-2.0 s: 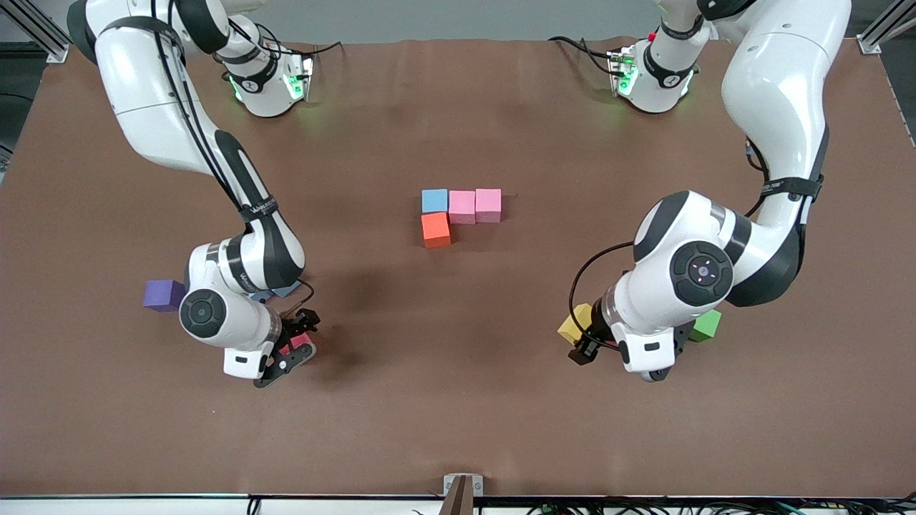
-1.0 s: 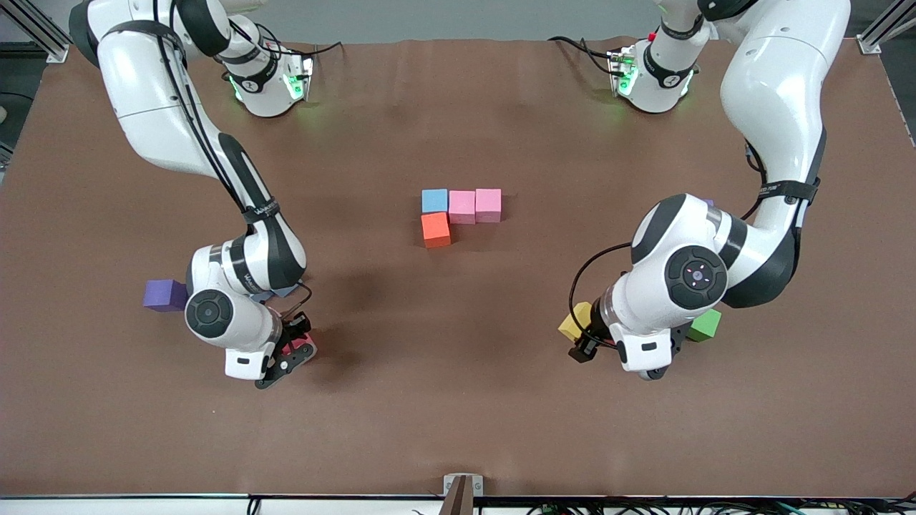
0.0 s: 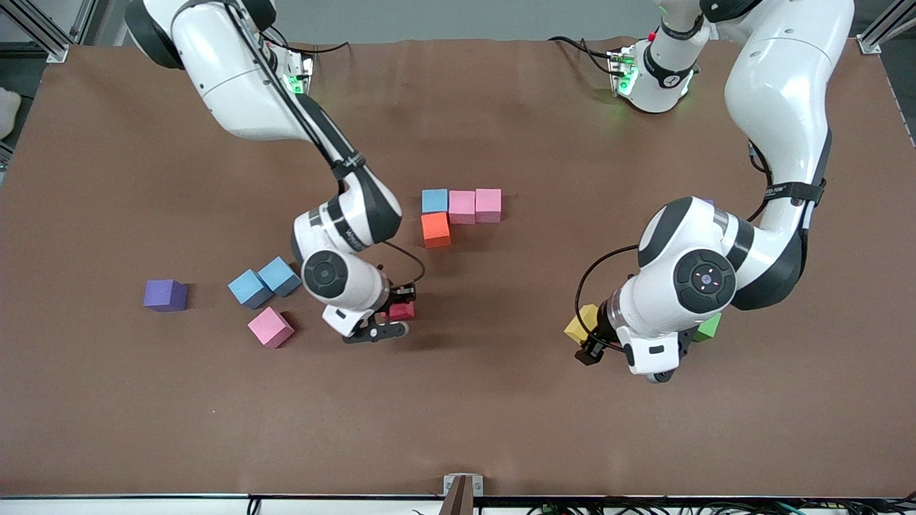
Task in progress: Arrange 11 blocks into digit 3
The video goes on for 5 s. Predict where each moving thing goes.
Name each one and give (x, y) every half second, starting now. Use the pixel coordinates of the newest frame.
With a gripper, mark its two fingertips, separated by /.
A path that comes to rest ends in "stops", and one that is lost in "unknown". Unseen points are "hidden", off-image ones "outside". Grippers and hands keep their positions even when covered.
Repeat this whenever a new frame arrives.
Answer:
red block: (402, 308) (428, 286) (437, 276) (439, 270) (438, 266) (438, 263) stops
robot's right gripper: (386, 301)/(407, 298) (419, 275)/(440, 274) (426, 266)/(446, 263) (424, 264)/(444, 261) (426, 260)/(445, 257) stops

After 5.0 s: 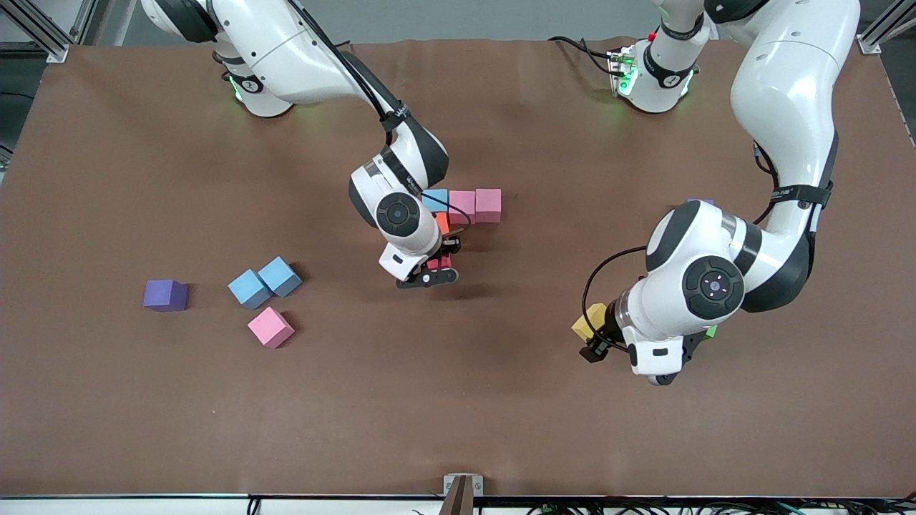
yellow block: (590, 322) (586, 318) (579, 315) (573, 314) (571, 313) (563, 304) (527, 288) (489, 271) (465, 259) stops
robot's left gripper: (590, 343)/(608, 320) (587, 338)/(605, 316) (577, 333)/(597, 313) (567, 330)/(589, 313) (567, 329)/(590, 313) (562, 321)/(583, 303) (526, 305)/(538, 282) (493, 285)/(495, 260) (472, 268)/(468, 245) stops
robot's right gripper: (425, 255)/(445, 252) (425, 255)/(445, 251) (420, 254)/(450, 249) (417, 255)/(455, 249) (347, 290)/(389, 291) (260, 318)/(298, 329) (239, 326)/(278, 330) (240, 334)/(278, 318) (240, 336)/(272, 310) (243, 337)/(274, 311) (250, 338)/(280, 312)

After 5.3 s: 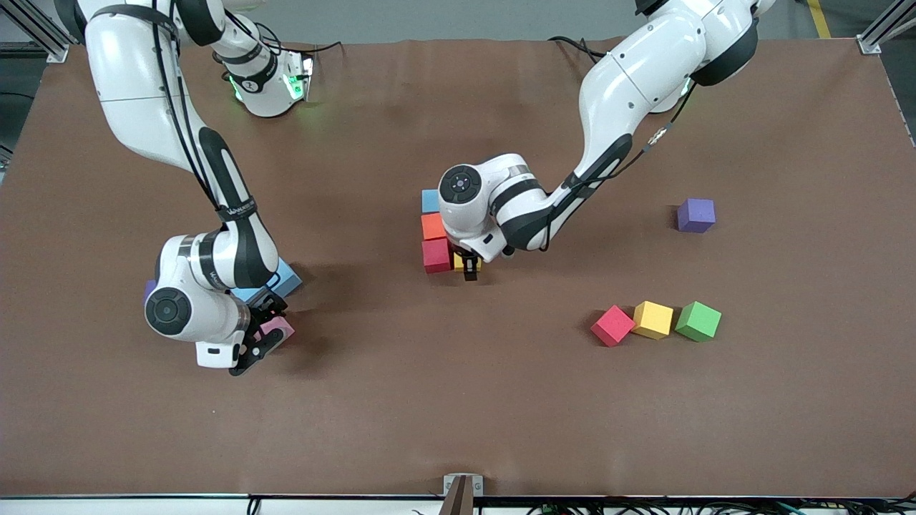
pink block: (272, 329) (273, 331) (286, 338) (319, 336) (342, 328) (365, 320) (384, 309) (388, 308) (405, 300) (424, 296) (439, 290)
robot's left gripper: (472, 268)/(470, 246) (470, 267)/(469, 245) (469, 267)/(469, 245) (466, 268)/(466, 247) (465, 268)/(465, 248) (464, 279)/(466, 247) (464, 275)/(465, 241) (504, 291)/(508, 253) (576, 333)/(597, 298) (623, 344)/(654, 318) (610, 342)/(637, 313)
robot's right gripper: (253, 337)/(280, 313) (259, 334)/(277, 319) (263, 343)/(282, 331) (313, 331)/(333, 324) (326, 326)/(346, 320) (353, 315)/(373, 308) (370, 305)/(391, 300) (374, 303)/(394, 299) (391, 294)/(411, 292) (413, 290)/(433, 291) (426, 284)/(446, 284)

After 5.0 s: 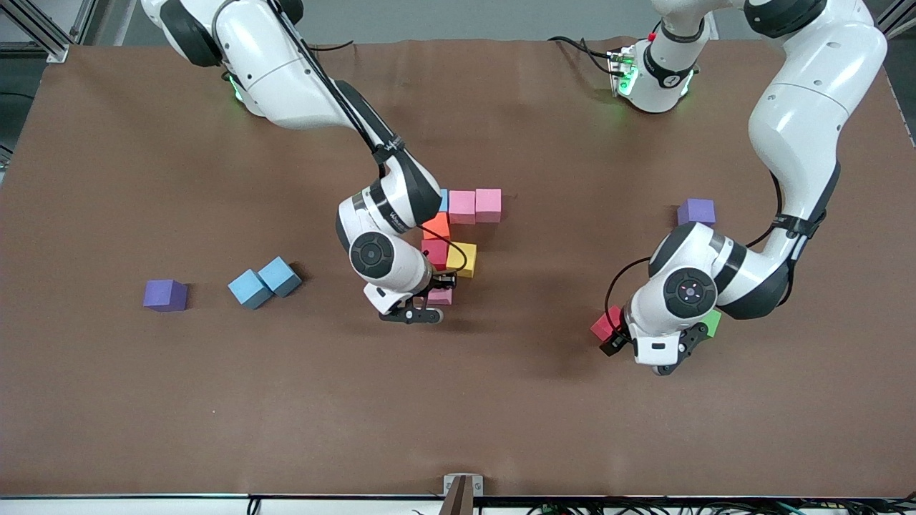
red block: (613, 326) (612, 326) (596, 324) (540, 302) (512, 288) (500, 277) (494, 269) (488, 262) (487, 257) stops
robot's left gripper: (611, 342)/(638, 314) (608, 343)/(632, 316) (599, 338)/(611, 319) (540, 313)/(544, 291) (521, 297)/(520, 276) (508, 284)/(506, 263) (502, 276)/(500, 256) (497, 270)/(495, 250) (495, 264)/(493, 244) (495, 266)/(493, 235) (498, 271)/(495, 235)

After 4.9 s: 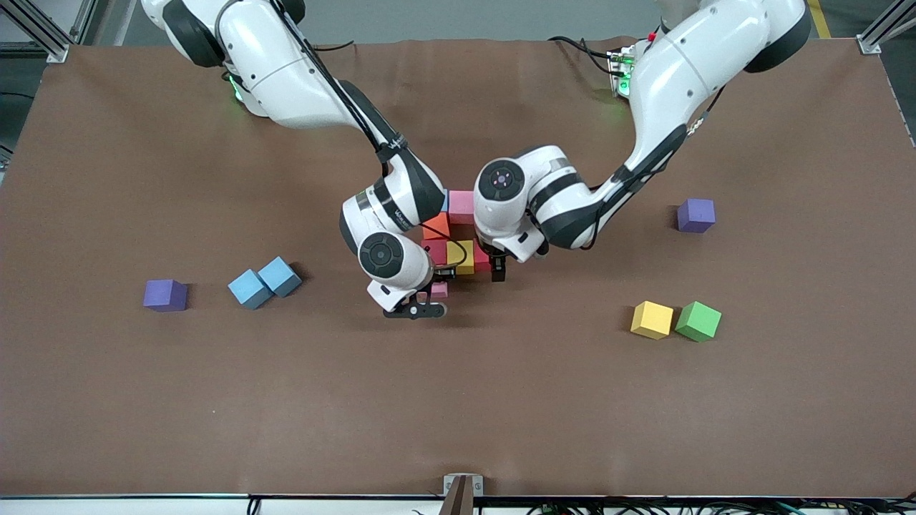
yellow block: (653, 319) (653, 319) (653, 319) (653, 319) (653, 319) (653, 319) (652, 319) (647, 319) (621, 322) (599, 316) (567, 302)
robot's left gripper: (497, 272)/(494, 236) (528, 269)/(528, 229) (615, 315)/(629, 274) (669, 332)/(693, 297) (672, 344)/(684, 307) (662, 335)/(670, 297) (659, 336)/(666, 300) (654, 332)/(659, 311) (629, 338)/(636, 316) (606, 331)/(614, 310) (567, 316)/(579, 297)
robot's right gripper: (421, 278)/(444, 277) (414, 277)/(451, 275) (408, 282)/(447, 281) (275, 295)/(314, 308) (211, 296)/(247, 313) (197, 278)/(227, 301) (208, 280)/(233, 306) (220, 278)/(244, 304) (228, 278)/(253, 304) (240, 282)/(256, 298) (232, 292)/(247, 304)

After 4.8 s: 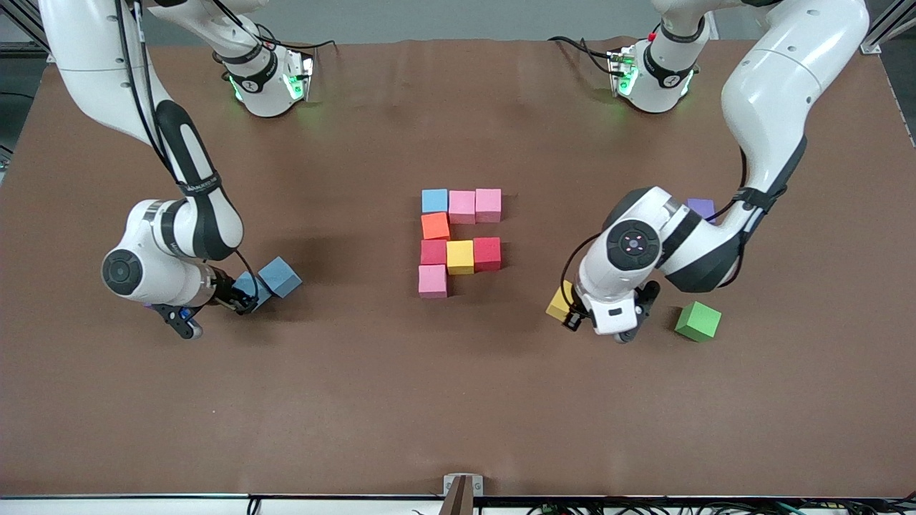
yellow block: (565, 302) (570, 302) (566, 302) (572, 304) (571, 302) (565, 303) (565, 308) (567, 314) (568, 318) stops
blue block: (250, 292) (242, 313) (336, 312) (394, 318) (416, 319) (423, 324) (426, 324) (429, 321) (434, 316) stops
robot's left gripper: (573, 319)/(584, 299) (574, 319)/(588, 301) (569, 318)/(584, 301) (576, 321)/(590, 303) (576, 320)/(589, 301) (570, 317)/(579, 296) (572, 322)/(580, 301) (575, 328)/(582, 307) (577, 334)/(584, 311) stops
robot's right gripper: (239, 286)/(253, 300) (228, 311)/(247, 321) (327, 311)/(349, 315) (384, 319)/(407, 317) (401, 318)/(424, 315) (410, 324)/(432, 320) (414, 321)/(436, 318) (415, 320)/(437, 316) stops

